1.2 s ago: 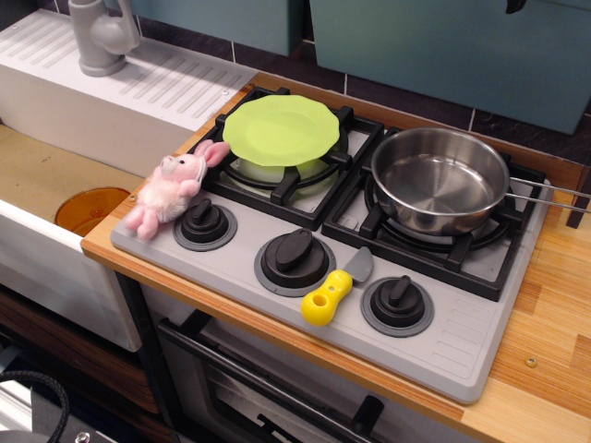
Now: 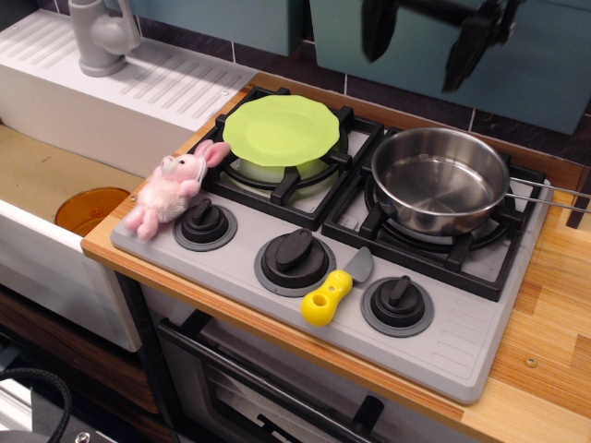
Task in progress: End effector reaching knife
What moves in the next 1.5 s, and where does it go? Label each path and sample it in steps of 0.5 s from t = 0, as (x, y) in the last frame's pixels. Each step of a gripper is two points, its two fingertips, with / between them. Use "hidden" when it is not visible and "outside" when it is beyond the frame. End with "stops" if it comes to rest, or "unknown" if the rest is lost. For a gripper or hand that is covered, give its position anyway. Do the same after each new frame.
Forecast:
black robot gripper: (371, 61)/(447, 91) (336, 117)/(413, 150) (313, 183)/(389, 217) (307, 233)/(381, 270)

